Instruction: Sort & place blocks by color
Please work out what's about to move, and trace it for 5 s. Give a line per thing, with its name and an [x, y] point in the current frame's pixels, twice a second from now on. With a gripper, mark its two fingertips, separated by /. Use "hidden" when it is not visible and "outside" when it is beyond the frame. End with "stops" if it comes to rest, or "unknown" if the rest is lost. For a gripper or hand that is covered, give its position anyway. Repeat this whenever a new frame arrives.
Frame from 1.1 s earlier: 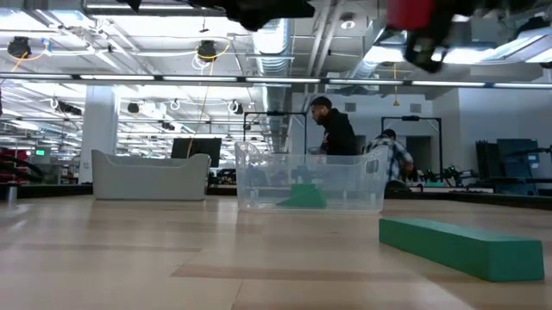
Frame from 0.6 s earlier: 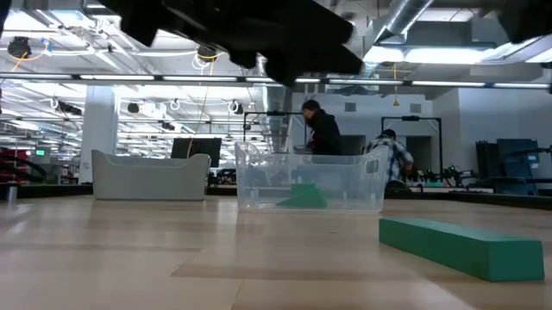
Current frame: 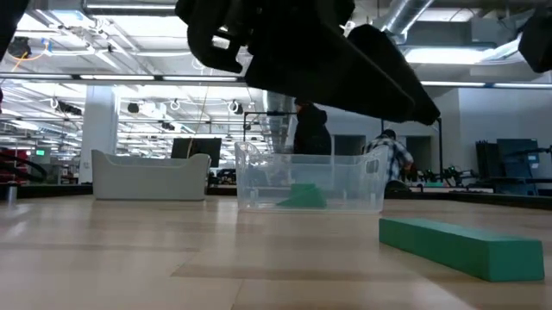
long green block: [457, 248] [457, 248] [458, 248] [417, 215] [349, 156] [319, 171] [317, 197] stops
robot's left gripper: [436, 113]/[410, 114] [447, 123]/[392, 141] [473, 225]/[425, 262] [406, 251]/[395, 257] [324, 119]/[320, 119] [308, 139]/[304, 140] [284, 65]/[281, 60] [195, 0]/outside [138, 12]/[138, 12] [132, 25]/[132, 25] [134, 62]/[134, 62]
robot's right gripper: outside outside outside outside [548, 36]/[524, 65] [512, 46]/[493, 68] [408, 9]/[403, 26] [423, 18]/[422, 20] [441, 35]/[441, 36] [431, 57]/[431, 57] [428, 78]/[427, 81]

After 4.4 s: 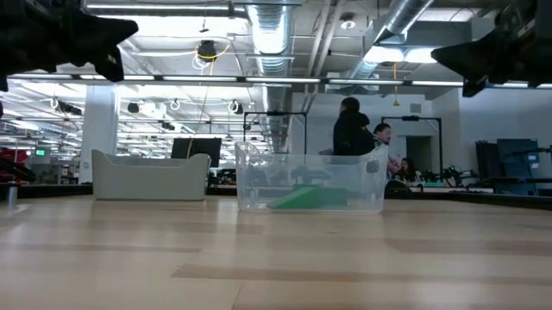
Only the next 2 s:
robot's left gripper: [137, 29]/[137, 29] [134, 49]/[134, 49] [141, 71]/[141, 71] stops
robot's right gripper: [433, 53]/[433, 53] [428, 74]/[428, 77] [428, 81]/[427, 84] stops

